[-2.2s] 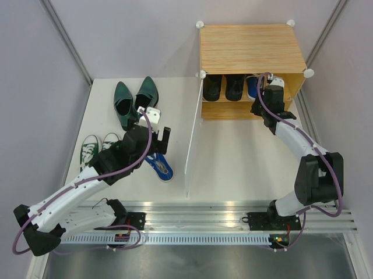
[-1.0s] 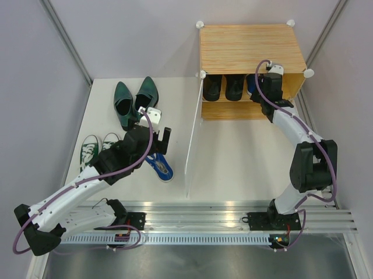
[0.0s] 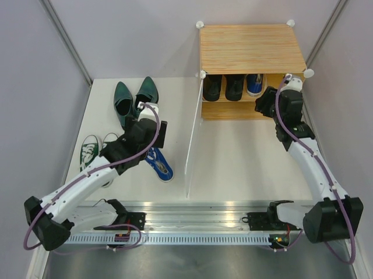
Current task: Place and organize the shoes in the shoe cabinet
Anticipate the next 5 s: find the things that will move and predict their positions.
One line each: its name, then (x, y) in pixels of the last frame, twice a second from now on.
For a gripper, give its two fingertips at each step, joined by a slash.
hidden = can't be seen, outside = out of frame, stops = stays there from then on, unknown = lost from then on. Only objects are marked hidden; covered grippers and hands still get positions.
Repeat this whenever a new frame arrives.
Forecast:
blue sneaker: (156, 161) (156, 161) (156, 159) (153, 149) (143, 111) (174, 79) (249, 120) (254, 154) (244, 159) stops
translucent white cabinet door: (194, 138) (194, 138) (194, 138) (194, 138) (194, 138) (194, 138) (194, 138) (191, 138) (184, 137) stops
robot's left gripper: (136, 130)/(158, 133) (137, 155)/(156, 149) (142, 163)/(149, 159) (146, 155)/(146, 155) (140, 117)/(140, 117) (160, 65)/(160, 65) (252, 113)/(252, 113) (256, 148)/(256, 148) (234, 153)/(242, 152) (234, 138)/(251, 140) (206, 98)/(227, 107)
robot's right gripper: (257, 100)/(270, 103) (257, 111)/(269, 116) (256, 112)/(268, 116) (257, 112)/(268, 117) (257, 111)/(269, 116) (265, 105)/(277, 110) (317, 110)/(329, 122) (313, 114)/(326, 126) (291, 118)/(304, 129) (282, 122)/(298, 135) (254, 138)/(270, 148)

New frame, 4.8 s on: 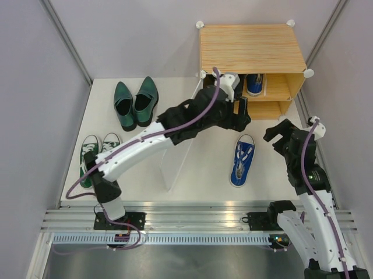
blue sneaker: (242, 160) (242, 160) (242, 160) (242, 160) (242, 159) (255, 147) (267, 130) (273, 113) (277, 100) (279, 91) (278, 89)
robot's left gripper: (230, 113)/(249, 119) (163, 112)/(186, 120) (144, 123)/(167, 130) (146, 124)/(169, 131) (146, 124)/(169, 131) (145, 125)/(168, 132) (140, 126)/(163, 132) (139, 127)/(162, 133) (141, 127)/(164, 134) (143, 127)/(166, 134) (145, 127)/(168, 135)
robot's right gripper: (268, 130)/(284, 142) (238, 149)/(255, 156) (237, 158)/(251, 161) (241, 159)/(244, 160) (241, 158)/(241, 158) (250, 142)/(250, 142) (267, 135)/(267, 135) (276, 113)/(276, 113) (280, 99)/(280, 99) (281, 90)/(281, 90) (279, 88)/(279, 88)

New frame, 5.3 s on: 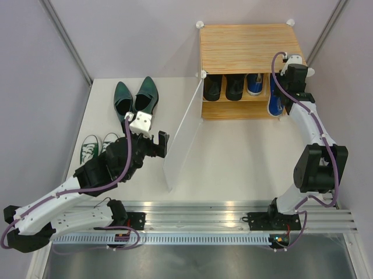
robot's left gripper: (145, 127)/(168, 134) (145, 127)/(168, 135) (146, 127)/(169, 135) (146, 127)/(168, 135) (149, 128)/(171, 137) stops
robot's right gripper: (278, 88)/(278, 88) (270, 86)/(284, 86) (270, 81)/(290, 83) (272, 91)/(292, 95) (273, 106)/(286, 111) (273, 105)/(284, 109) (278, 102)/(282, 103) (282, 97)/(282, 97) (282, 91)/(282, 91) (280, 89)/(280, 89) (278, 86)/(278, 86)

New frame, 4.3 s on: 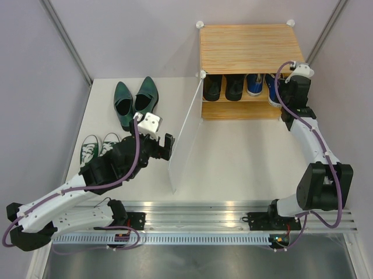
robot's right gripper: (280, 91)/(280, 91) (278, 88)/(278, 88) (276, 85)/(276, 85) (273, 88)/(273, 88) (274, 87)/(274, 87) (272, 88)/(272, 88) (283, 90)/(283, 90) (291, 89)/(291, 89) (291, 85)/(291, 85) (285, 86)/(288, 88) (283, 93)/(291, 97)

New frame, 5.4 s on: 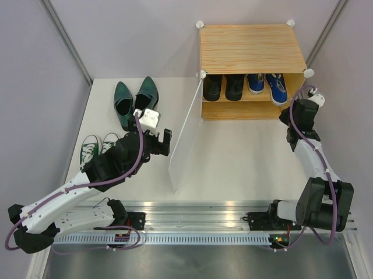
robot's right gripper: (284, 111)/(286, 112) (279, 109)/(281, 110) (275, 103)/(277, 104) (274, 102)/(280, 106) (273, 98)/(277, 101) (257, 88)/(264, 90) (261, 83)/(271, 86) (260, 83)/(270, 87) (261, 79)/(264, 80) (260, 80)/(260, 80) (258, 82)/(258, 82)

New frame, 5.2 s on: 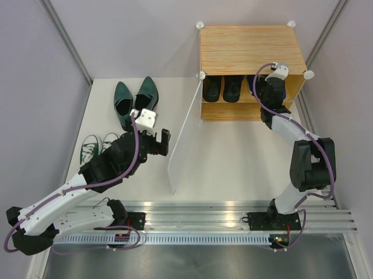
robot's left gripper: (147, 127)/(169, 134) (147, 127)/(170, 134) (148, 127)/(170, 135) (149, 127)/(171, 135) (149, 127)/(171, 135) (149, 127)/(171, 135) (149, 125)/(171, 133) (172, 105)/(194, 114) (184, 126)/(186, 127) (180, 125)/(180, 125) (179, 125)/(179, 125)
robot's right gripper: (258, 84)/(258, 84) (262, 81)/(272, 84) (276, 87)/(288, 92) (273, 93)/(285, 98) (281, 93)/(281, 93) (283, 91)/(283, 91) (285, 88)/(285, 88) (285, 88)/(285, 88) (285, 88)/(285, 88) (285, 86)/(285, 86) (280, 82)/(280, 82)

